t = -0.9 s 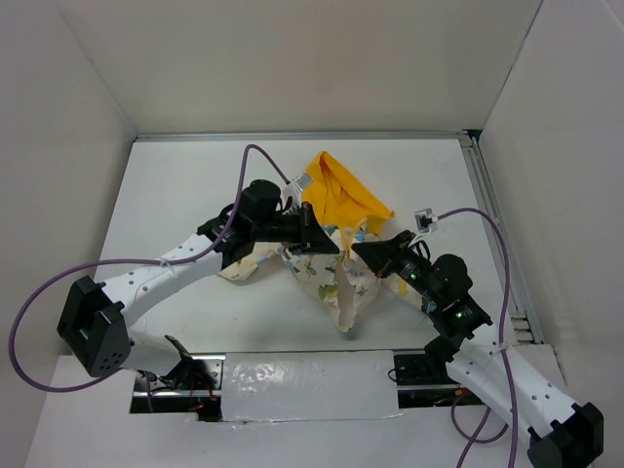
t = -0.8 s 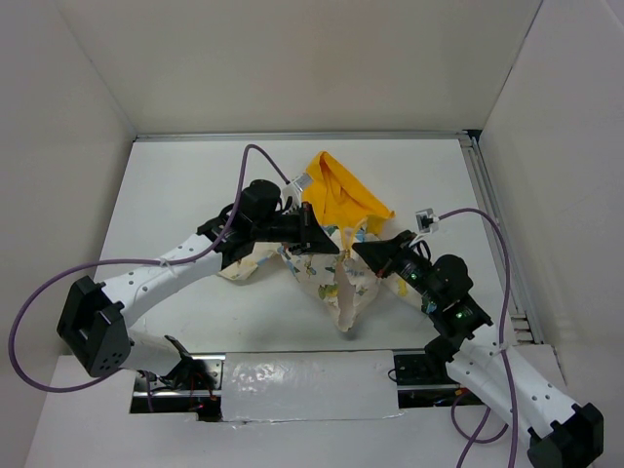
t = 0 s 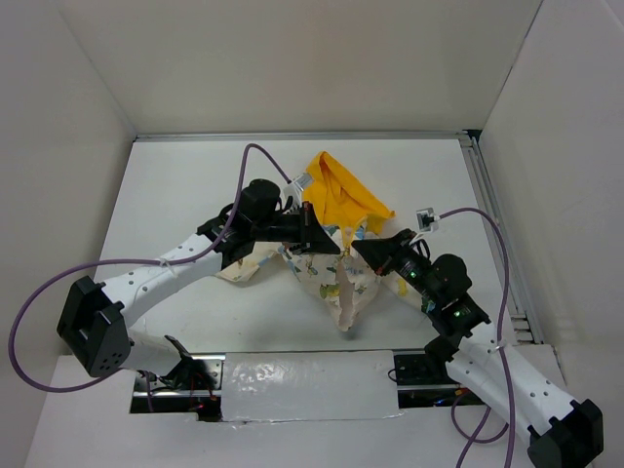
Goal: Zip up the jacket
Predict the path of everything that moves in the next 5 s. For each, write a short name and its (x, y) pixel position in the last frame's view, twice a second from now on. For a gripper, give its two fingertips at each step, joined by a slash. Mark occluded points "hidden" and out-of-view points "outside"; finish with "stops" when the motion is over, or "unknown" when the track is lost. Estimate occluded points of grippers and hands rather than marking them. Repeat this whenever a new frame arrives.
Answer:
robot's left gripper: (339, 250)/(339, 250) (340, 254)/(340, 254) (341, 268)/(341, 268) (343, 281)/(343, 281) (331, 305)/(331, 305) (329, 299)/(329, 299) (324, 290)/(324, 290) stops
robot's right gripper: (353, 241)/(353, 241) (354, 239)/(354, 239) (354, 239)/(354, 239) (354, 249)/(354, 249) (357, 250)/(359, 250) (338, 264)/(359, 262) (333, 301)/(354, 293) (329, 295)/(340, 292) (335, 291)/(335, 291) (336, 292)/(336, 292) (339, 280)/(339, 280)

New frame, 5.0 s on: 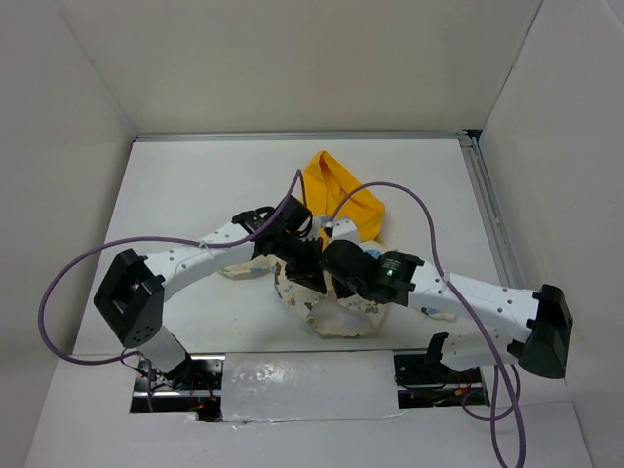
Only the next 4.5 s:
patterned jacket with yellow hood: (337, 256) (337, 256) (336, 256) (335, 256) (334, 256) (333, 255) (332, 254) (330, 248) stops
robot's left gripper: (324, 292)/(324, 292) (317, 285)/(326, 286) (301, 258)/(323, 283) (310, 258)/(328, 290) (316, 251)/(328, 274) (323, 264)/(323, 264) (323, 261)/(323, 261) (312, 268)/(312, 268) (292, 296)/(313, 322) (233, 216)/(261, 206)
robot's right gripper: (339, 280)/(339, 280) (334, 279)/(334, 279) (334, 277)/(334, 277) (336, 270)/(336, 270) (336, 267)/(336, 267) (334, 258)/(334, 258) (342, 238)/(342, 238) (360, 186)/(360, 186) (366, 148)/(397, 155) (442, 169)/(472, 189)

